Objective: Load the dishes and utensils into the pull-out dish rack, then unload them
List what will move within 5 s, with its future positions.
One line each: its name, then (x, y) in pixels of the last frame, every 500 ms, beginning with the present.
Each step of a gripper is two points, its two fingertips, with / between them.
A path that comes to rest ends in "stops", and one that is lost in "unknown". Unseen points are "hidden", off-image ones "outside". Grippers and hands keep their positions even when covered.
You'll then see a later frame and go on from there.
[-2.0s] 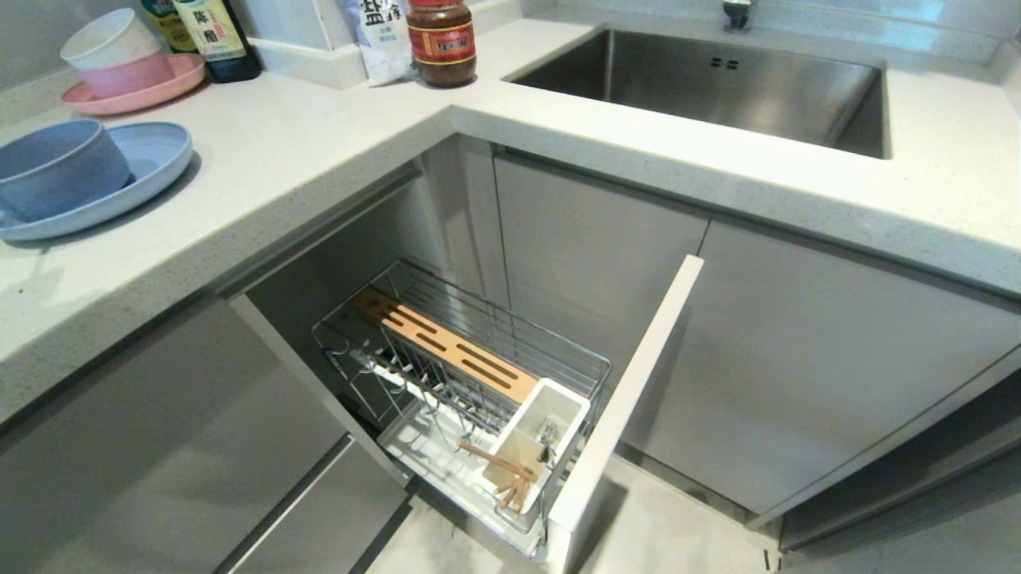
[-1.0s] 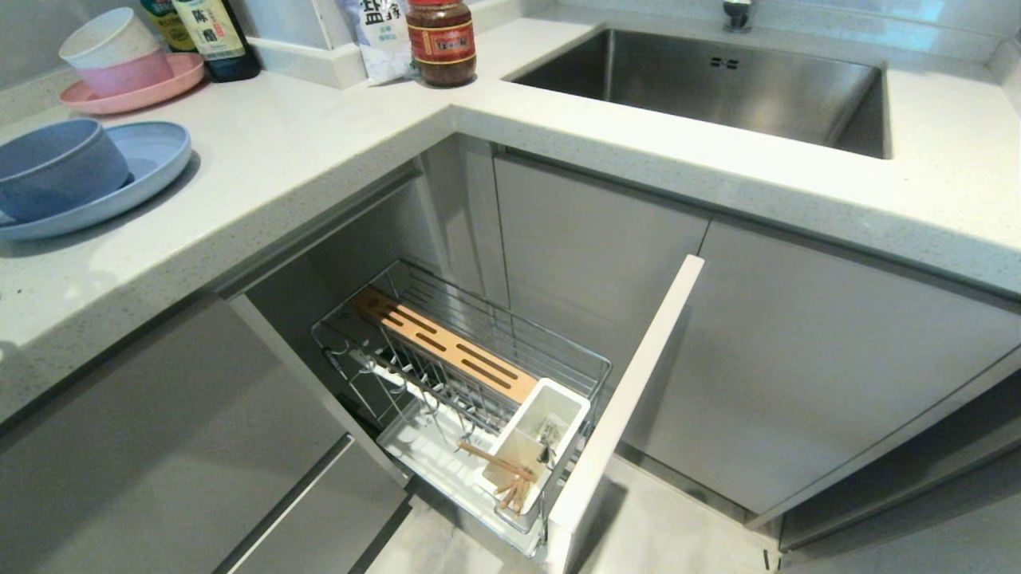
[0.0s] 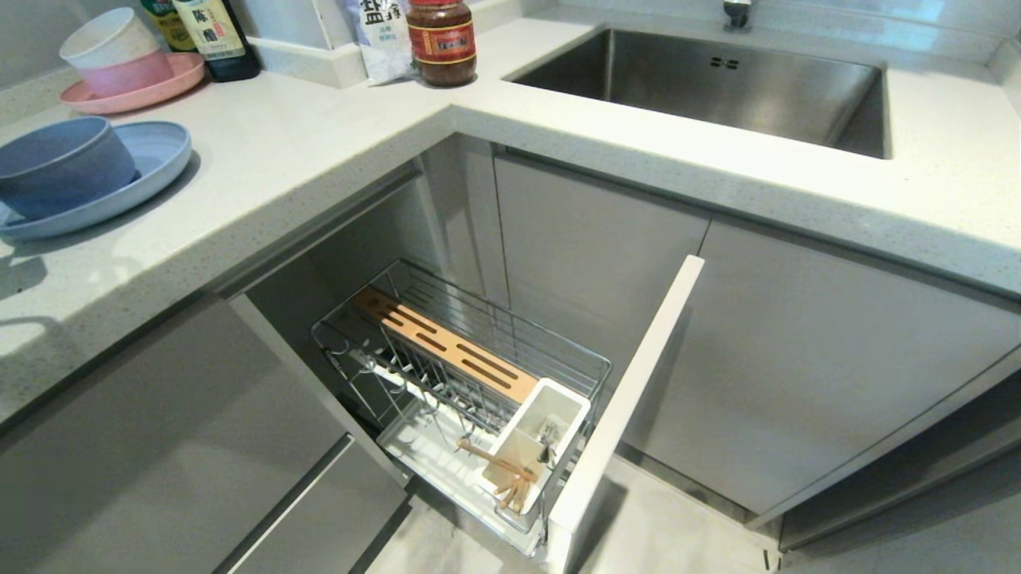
robot's left gripper: outside outside (3, 218)/(6, 217) outside/(18, 213) outside/(52, 201) outside/(20, 180) outside (9, 103)/(11, 101) (282, 349)/(283, 348) (351, 489)/(353, 489) (369, 507)/(413, 505)

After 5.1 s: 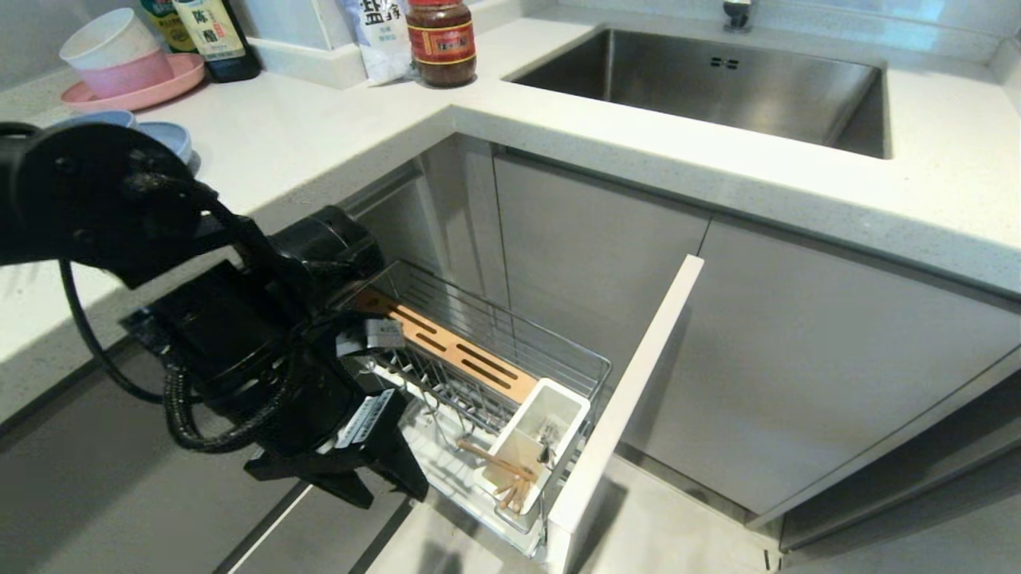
wooden chopstick: (496, 461) (496, 461) (496, 461) (496, 461) (496, 461) (496, 461) (496, 461) (494, 464) (487, 472) (472, 459) (457, 446)
robot's left gripper: (370, 508)/(421, 506) (382, 508)/(459, 499) (411, 509)/(492, 488) (425, 497)/(505, 476) (423, 500)/(503, 479) (419, 498)/(499, 477) (421, 499)/(502, 478) (446, 494)/(480, 485) (465, 497)/(471, 496) (450, 492)/(457, 491) (420, 486)/(427, 485)

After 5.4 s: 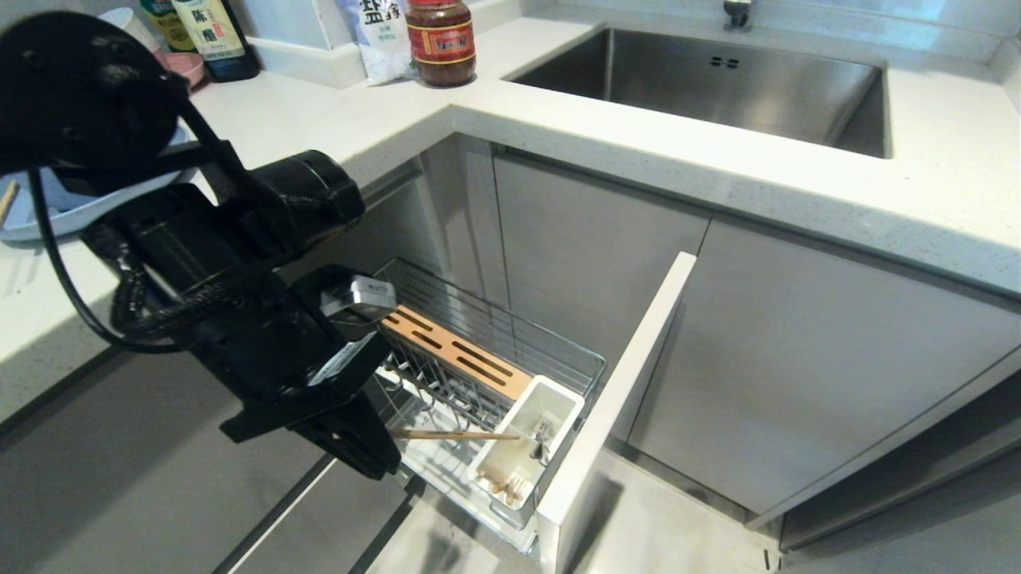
wooden chopstick: (445, 435) (360, 374) (210, 188) hidden hidden hidden hidden hidden hidden hidden hidden
robot's left gripper: (384, 481)/(392, 479) (293, 457)/(300, 456) (84, 321)/(83, 316) outside outside outside outside outside outside outside outside

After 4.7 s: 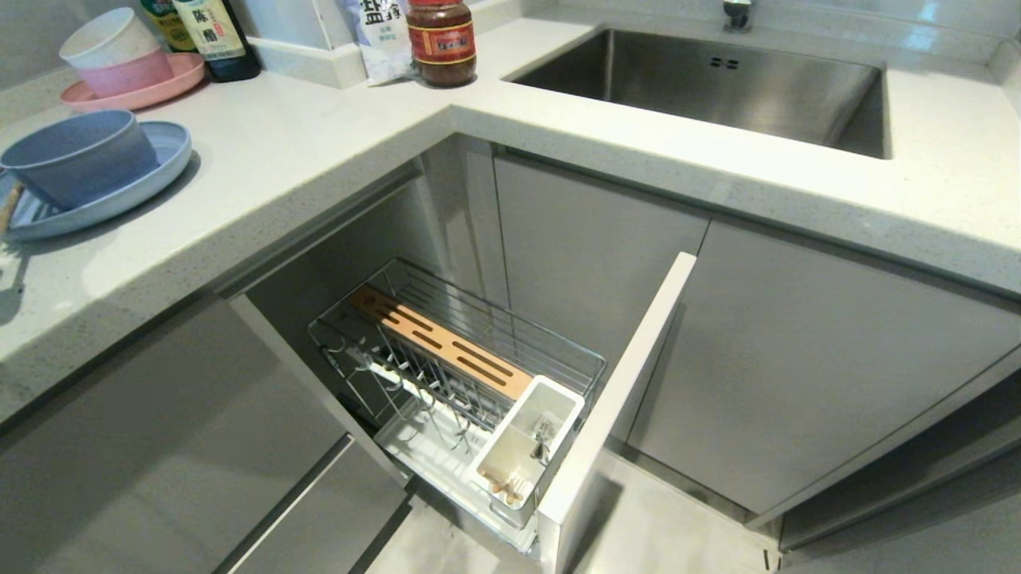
wooden chopstick: (8, 209) (10, 216) (18, 216) (28, 211) (29, 210) (29, 210) (29, 210) (29, 210) hidden (29, 210) (29, 210)
robot's left gripper: outside outside outside/(19, 243) outside/(30, 238) outside/(17, 235) outside outside outside (215, 218)/(216, 216) (395, 373)/(397, 372) (469, 440)/(474, 438)

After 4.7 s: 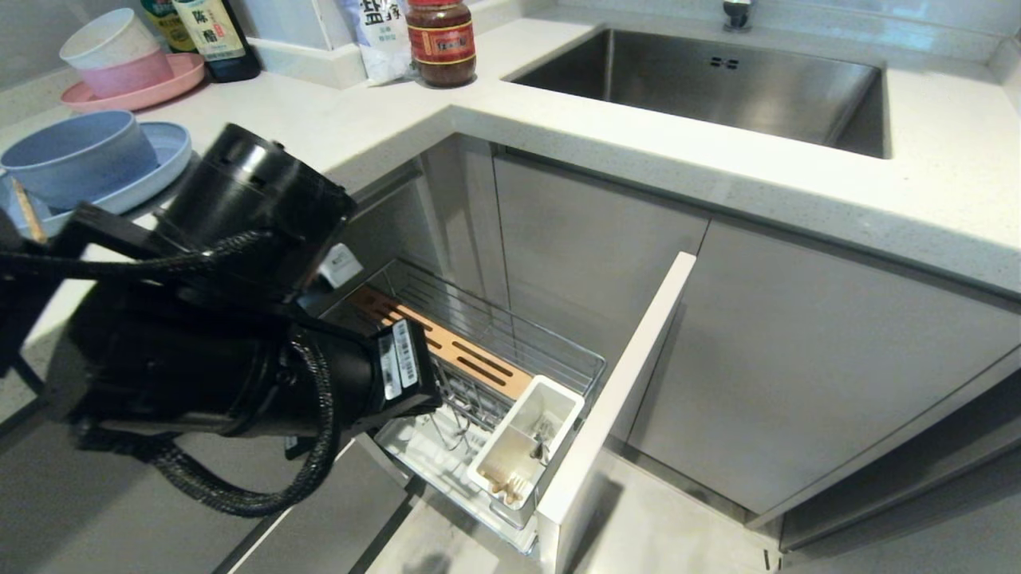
robot's left gripper: (436, 411)/(437, 410) (471, 456)/(506, 441) (498, 452)/(563, 420) (512, 468)/(586, 426) (524, 479)/(598, 432) (521, 472)/(593, 424) (529, 465)/(583, 430) (555, 449)/(556, 449) (556, 446)/(557, 446) (551, 420)/(552, 419) (543, 397)/(544, 396)

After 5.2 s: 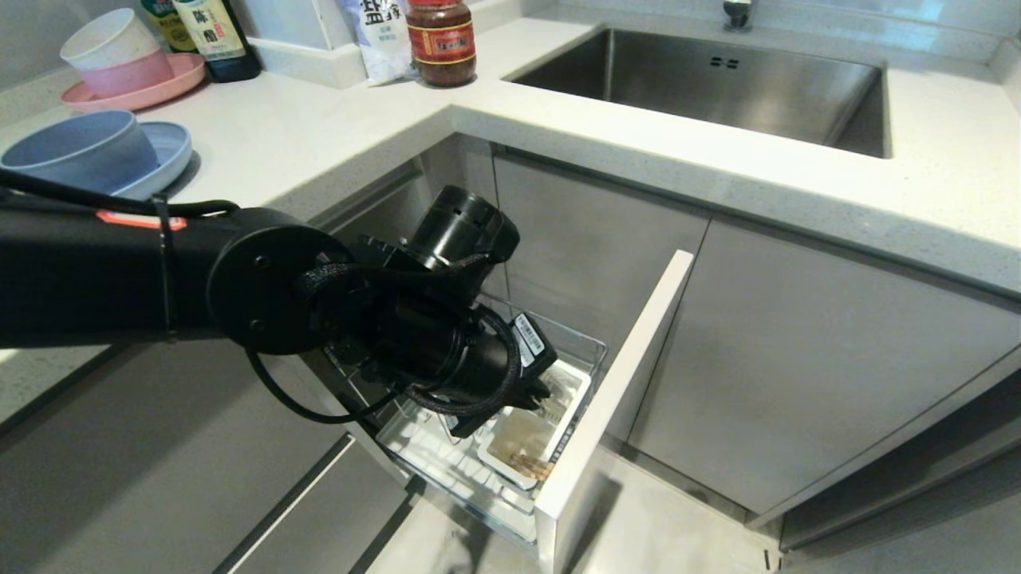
robot's left gripper: (544, 400)/(545, 399) (549, 426)/(550, 425) (528, 443)/(565, 418) (516, 451)/(575, 410) (514, 458)/(582, 412) (515, 464)/(587, 416) (533, 454)/(569, 430) (549, 443)/(555, 439) (547, 436)/(553, 432) (545, 421)/(551, 416) (544, 414)/(550, 410)

